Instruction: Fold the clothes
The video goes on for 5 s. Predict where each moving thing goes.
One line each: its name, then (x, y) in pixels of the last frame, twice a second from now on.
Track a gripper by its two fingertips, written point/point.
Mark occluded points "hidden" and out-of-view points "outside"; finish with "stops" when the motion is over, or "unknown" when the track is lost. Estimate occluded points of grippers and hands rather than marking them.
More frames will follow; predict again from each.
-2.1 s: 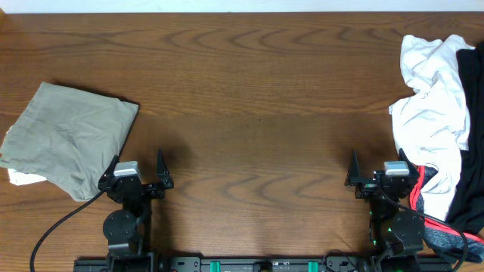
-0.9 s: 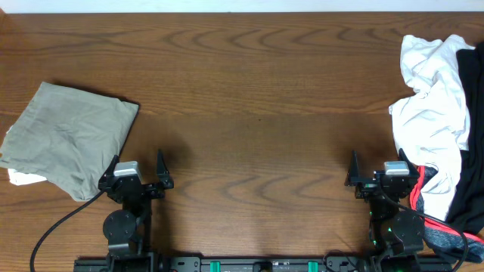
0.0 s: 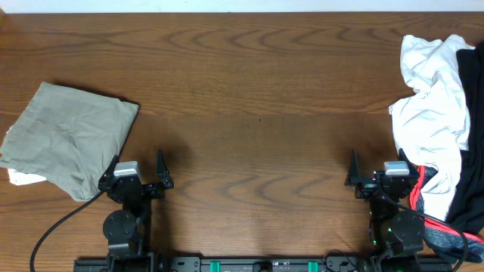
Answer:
black t-shirt with white logo: (470, 140) (470, 140) (470, 140) (470, 140) (470, 140) (470, 140) (470, 140) (470, 140) (470, 135) (437, 84) (348, 103)
robot's left gripper: (118, 157)/(158, 152) (118, 158)/(158, 152) (132, 150)/(171, 151) (151, 163)/(186, 158) (155, 174)/(189, 167) (159, 180)/(193, 173) (159, 178)/(194, 174) (160, 178)/(195, 174) (159, 176)/(194, 172) stops
robot's right gripper: (354, 152)/(397, 150) (351, 152)/(395, 148) (338, 162)/(378, 153) (349, 164)/(392, 159) (362, 154)/(404, 161) (458, 155)/outside (481, 177)/outside (473, 191)/(480, 207) outside (403, 50)/(403, 50) (293, 95)/(312, 86)

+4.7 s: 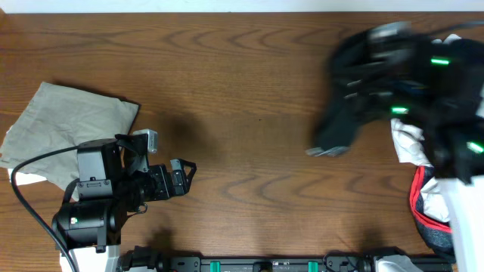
black t-shirt with white logo: (371, 87) (337, 112) (337, 112) (337, 112) (337, 112) (337, 112) (337, 112) (312, 116) (288, 119) (263, 123) (263, 123)
robot's left gripper: (159, 172)/(194, 169) (159, 171)/(194, 168) (170, 167)/(205, 170) (185, 169)/(219, 177) (216, 170)/(247, 183) (239, 186)/(272, 182) (260, 186)/(291, 181) (276, 183)/(279, 182) (210, 158)/(210, 158) (152, 152)/(163, 145) (155, 174)/(170, 166)
robot's right gripper: (325, 76)/(330, 73) (320, 88)/(346, 82) (405, 134)/(419, 140) (405, 154)/(416, 161) (430, 175)/(441, 189) (434, 140)/(443, 154) (433, 115)/(446, 126) (430, 116)/(444, 127) (409, 118)/(427, 127) (383, 132)/(404, 141) (364, 149)/(384, 158)

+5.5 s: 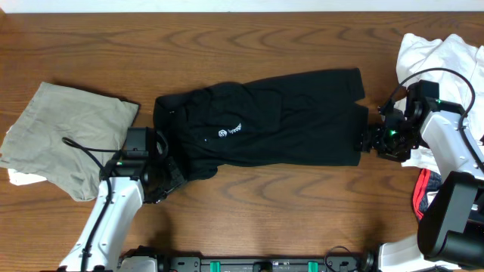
black t-shirt with white logo: (263, 123) (263, 123) (263, 123) (263, 123) (263, 123) (263, 124) (263, 125) (264, 124) (265, 124) (268, 140) (271, 139)
robot's left gripper: (169, 188)/(186, 177) (173, 172)/(186, 164) (183, 172)/(183, 171) (177, 153)/(178, 153) (172, 172)/(185, 165) (174, 181)/(187, 173) (168, 185)/(192, 172) (180, 170)/(186, 166) (177, 142)/(178, 141) (134, 122)/(135, 122) (130, 129)/(131, 129)
robot's right gripper: (356, 148)/(377, 154) (357, 148)/(378, 155) (357, 149)/(380, 156) (353, 156)/(376, 163) (340, 153)/(362, 159) (340, 162)/(340, 162) (341, 163)/(341, 163) (341, 163)/(341, 163) (349, 151)/(349, 151) (416, 96)/(416, 96) (425, 96)/(425, 96)

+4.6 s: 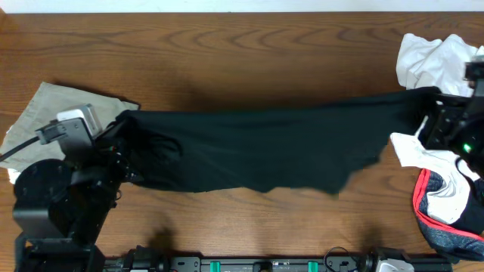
black t-shirt with white logo: (268, 144) (272, 138) (244, 144) (233, 146) (233, 146) (233, 146) (233, 146) (233, 146) (233, 146) (250, 143) (270, 144)
robot's left gripper: (128, 120)/(130, 120) (133, 131)/(134, 131) (157, 121)/(158, 121) (161, 119)/(162, 119) (161, 119)/(162, 119) (161, 119)/(162, 119) (161, 119)/(162, 119) (161, 119)/(162, 119) (161, 120)/(162, 119) (152, 114)/(153, 114) (133, 134)/(134, 134)
robot's right gripper: (427, 94)/(427, 94) (417, 96)/(417, 96) (372, 102)/(388, 105) (323, 130)/(338, 127) (302, 152)/(316, 149) (293, 151)/(306, 147) (295, 146)/(309, 142) (294, 142)/(308, 138) (293, 148)/(293, 148) (343, 95)/(343, 95) (391, 91)/(391, 91)

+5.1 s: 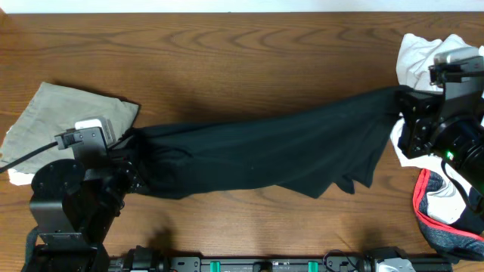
black t-shirt with white logo: (274, 147) (288, 158) (299, 162) (301, 162) (301, 162) (301, 162) (299, 160) (290, 148) (281, 136) (271, 132) (264, 139)
robot's left gripper: (133, 138)/(135, 138) (120, 141)/(150, 138) (171, 167)/(187, 166) (223, 176)/(237, 179) (257, 191)/(268, 191) (258, 186)/(274, 185) (260, 184)/(275, 183) (267, 179)/(269, 179) (251, 149)/(252, 149) (141, 101)/(142, 101) (120, 115)/(121, 115)
robot's right gripper: (398, 92)/(398, 92) (404, 90)/(404, 90) (398, 91)/(398, 91) (397, 91)/(397, 91) (397, 91)/(397, 91) (397, 91)/(397, 91) (397, 91)/(397, 91) (397, 91)/(397, 91) (404, 88)/(404, 88) (416, 88)/(416, 88) (460, 102)/(460, 102)

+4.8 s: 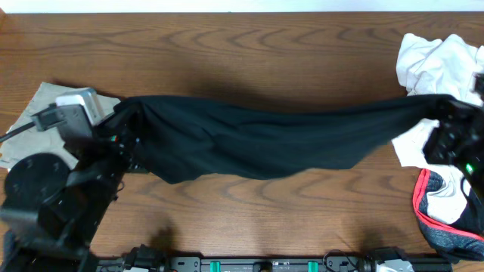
black t-shirt with white logo: (265, 138) (263, 141) (264, 129) (273, 72) (261, 96) (268, 120) (272, 134) (272, 136) (272, 136) (272, 134) (272, 132)
robot's left gripper: (135, 105)/(136, 105) (102, 119)/(103, 119) (147, 56)/(148, 56) (153, 8)/(154, 7) (167, 103)/(168, 102) (180, 159)/(181, 159) (183, 174)/(183, 174) (180, 179)/(181, 179) (180, 152)/(181, 152) (184, 145)/(185, 145) (196, 134)/(197, 134)
robot's right gripper: (442, 99)/(442, 99) (481, 100)/(481, 100) (420, 48)/(420, 48) (442, 8)/(442, 8) (422, 88)/(422, 88) (395, 148)/(395, 148) (400, 159)/(400, 159) (408, 163)/(408, 163) (408, 154)/(408, 154) (398, 162)/(398, 162) (395, 135)/(401, 137)

